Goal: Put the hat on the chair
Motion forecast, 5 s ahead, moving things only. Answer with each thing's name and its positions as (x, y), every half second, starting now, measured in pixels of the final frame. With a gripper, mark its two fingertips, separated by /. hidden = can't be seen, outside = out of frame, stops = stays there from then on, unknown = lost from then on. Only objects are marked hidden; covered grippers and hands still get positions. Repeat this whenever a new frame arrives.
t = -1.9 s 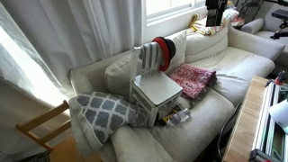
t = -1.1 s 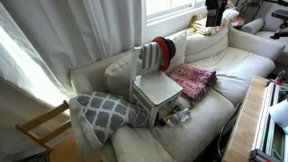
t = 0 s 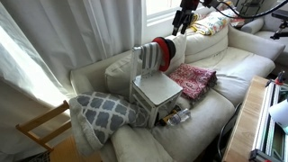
black hat: (167, 50) (167, 50) (167, 50) (167, 50) (167, 50) (167, 50) (167, 50) (167, 50) (168, 50) (173, 49) (179, 48)
gripper: (182, 34)/(175, 36) (176, 39)/(169, 40) (176, 39)/(168, 41) (173, 38)/(166, 39) (172, 39)/(164, 38) (170, 41)/(164, 39) (167, 41)/(165, 40) (166, 41)/(165, 41) (165, 40)/(165, 39) (168, 37)/(168, 37) (175, 32)/(175, 32)

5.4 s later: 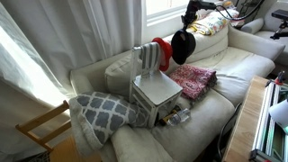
black hat: (183, 47) (192, 51) (191, 60) (190, 63) (182, 67) (177, 72) (176, 72) (178, 71) (176, 73) (168, 81) (163, 83)
gripper: (185, 30)/(185, 30) (194, 33)/(194, 33) (193, 40)/(193, 40) (192, 42)/(192, 42) (185, 45)/(185, 45) (176, 53)/(176, 53) (180, 47)/(180, 47) (181, 52)/(181, 52) (169, 70)/(169, 70) (154, 79)/(154, 79) (147, 82)/(147, 82)

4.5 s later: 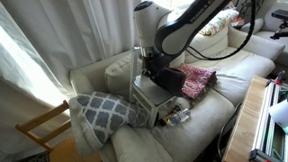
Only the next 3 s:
black hat: (168, 81) (164, 83) (162, 85) (162, 86) stops
gripper: (155, 79)/(155, 79) (147, 82)/(147, 82) (145, 81)/(145, 81) (144, 78)/(139, 83) (148, 66)/(138, 73) (170, 43)/(164, 47) (189, 21)/(182, 22)

